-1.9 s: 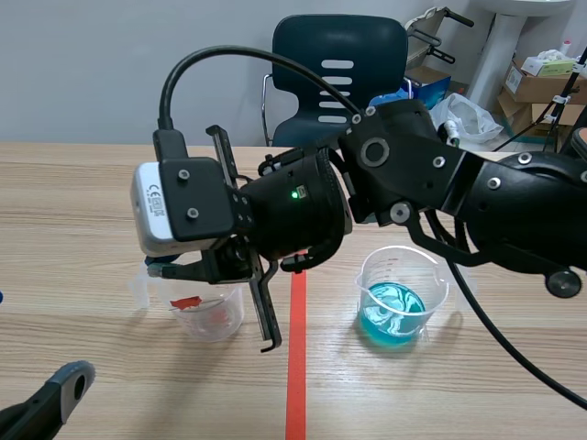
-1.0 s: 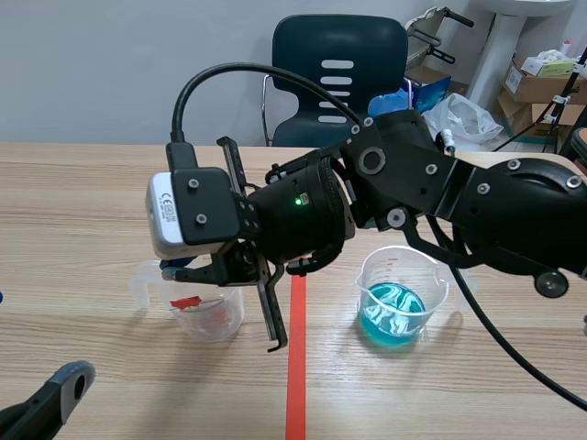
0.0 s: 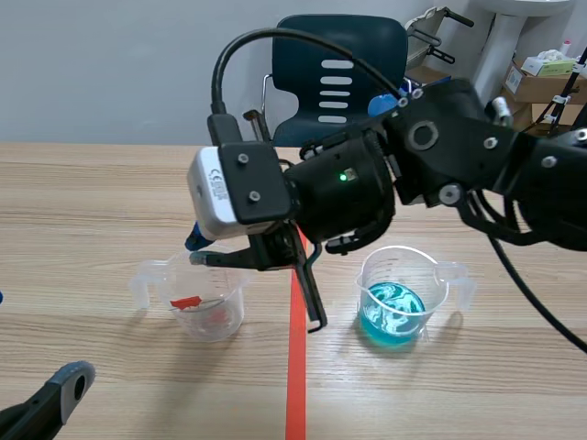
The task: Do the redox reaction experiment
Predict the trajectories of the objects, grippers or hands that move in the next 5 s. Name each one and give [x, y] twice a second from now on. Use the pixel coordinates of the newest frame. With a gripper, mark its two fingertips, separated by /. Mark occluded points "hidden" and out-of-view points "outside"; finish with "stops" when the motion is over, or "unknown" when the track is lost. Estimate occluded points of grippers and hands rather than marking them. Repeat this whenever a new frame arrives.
robot's right gripper: [197, 250]/[196, 242] [271, 239]/[270, 231] [332, 237]/[329, 227] [351, 289]/[322, 177] [299, 295]/[270, 182] [239, 294]/[212, 179] [207, 343]/[176, 226] [208, 342]/[186, 242] [201, 340]/[182, 252] [194, 310]/[187, 280] [188, 297]/[188, 294]

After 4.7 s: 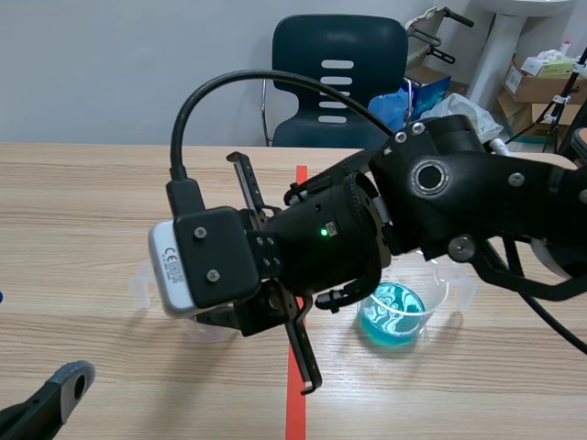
metal plate with red tape tab: hidden hidden hidden [195, 279] [192, 254] [190, 230] [218, 191] [227, 160] [225, 142] [226, 123] [224, 118]
robot's right gripper: [192, 303]/[188, 288] [188, 297]/[188, 294] [191, 279]/[190, 277] [199, 240]/[199, 238] [204, 185]/[205, 183] [200, 164]/[201, 162] [255, 139]/[256, 138] [262, 63]/[263, 62] [249, 51]/[249, 50] [254, 9]/[255, 9] [255, 4]/[255, 3]

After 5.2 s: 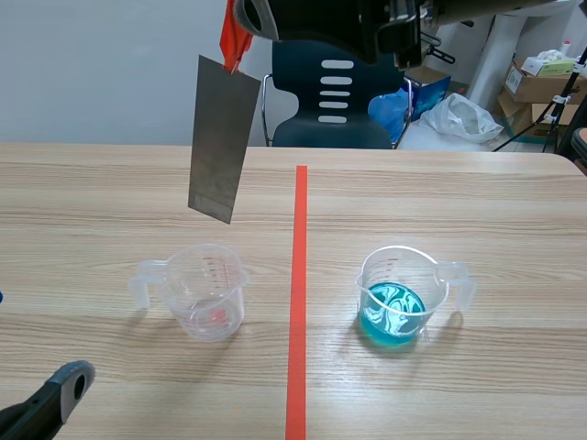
metal plate with red tape tab: [225, 118] [225, 118] [224, 118] [224, 117] [224, 117] [224, 117] [233, 119] [331, 109] [418, 101] [463, 107] [476, 130]
robot's right gripper: [255, 4]/[255, 3] [254, 4]/[255, 3] [254, 3]/[255, 2] [254, 3]/[255, 2] [254, 3]/[255, 2] [254, 3]/[255, 2] [270, 5]/[270, 4] outside outside outside [550, 30]/[551, 29]

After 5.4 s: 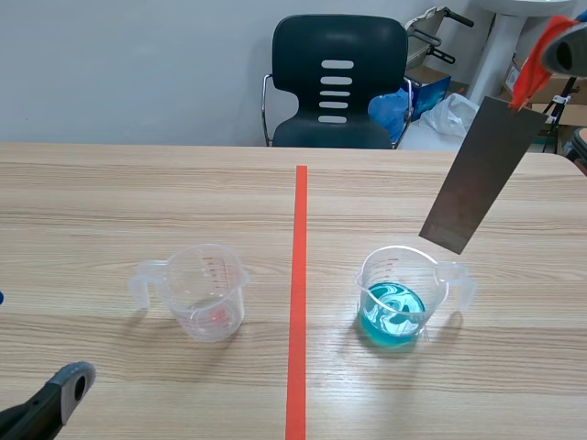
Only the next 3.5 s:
metal plate with red tape tab: [492, 149] [495, 133] [487, 133] [480, 137] [478, 137] [476, 140] [473, 143] [471, 145]
robot's right gripper: [559, 48]/[559, 47] [563, 31]/[563, 30] [549, 35]/[550, 34] [542, 38]/[543, 37] [542, 38]/[543, 37] [531, 43]/[532, 42] [529, 43]/[529, 42] [530, 47]/[530, 46]

